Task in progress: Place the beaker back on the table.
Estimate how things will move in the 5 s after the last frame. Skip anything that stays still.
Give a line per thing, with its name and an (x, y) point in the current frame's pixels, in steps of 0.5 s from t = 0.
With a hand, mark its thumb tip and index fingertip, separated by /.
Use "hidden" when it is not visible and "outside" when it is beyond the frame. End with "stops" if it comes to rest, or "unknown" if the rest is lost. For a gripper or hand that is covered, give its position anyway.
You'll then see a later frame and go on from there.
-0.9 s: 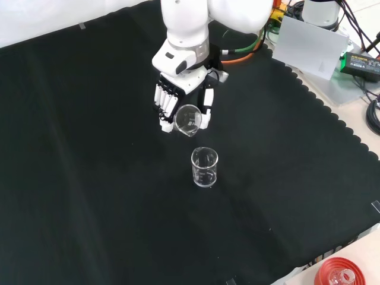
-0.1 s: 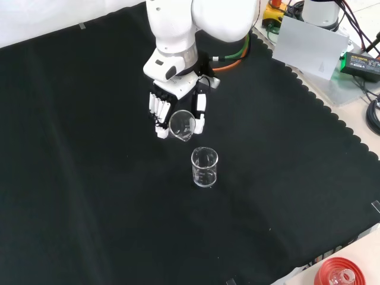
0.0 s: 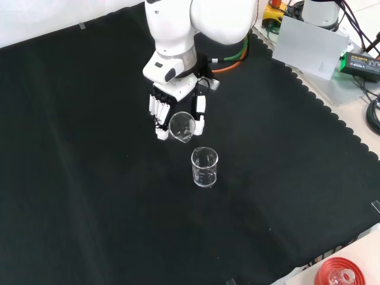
clear glass beaker: (182, 127) (174, 125) (167, 125) (169, 127) (170, 131) (170, 137) (168, 140) (165, 144) (165, 146) stops
white robot hand: (197, 133)/(164, 138) (191, 131)/(158, 135) (185, 130)/(152, 134) (186, 132)/(153, 136) (187, 135)/(155, 140) (187, 140)/(155, 144) (184, 143)/(153, 147) (182, 147)/(151, 150) (182, 148)/(150, 152) stops

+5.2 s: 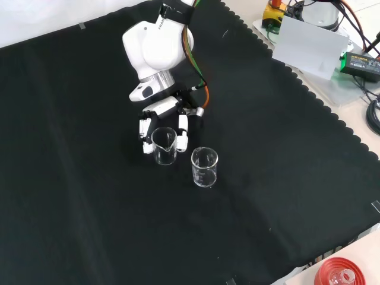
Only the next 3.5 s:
white robot hand: (180, 150)/(150, 151) (183, 149)/(152, 152) (181, 148)/(149, 151) (180, 149)/(147, 152) (182, 149)/(144, 153) (182, 144)/(142, 148) (182, 136)/(141, 138) (181, 128)/(140, 129)

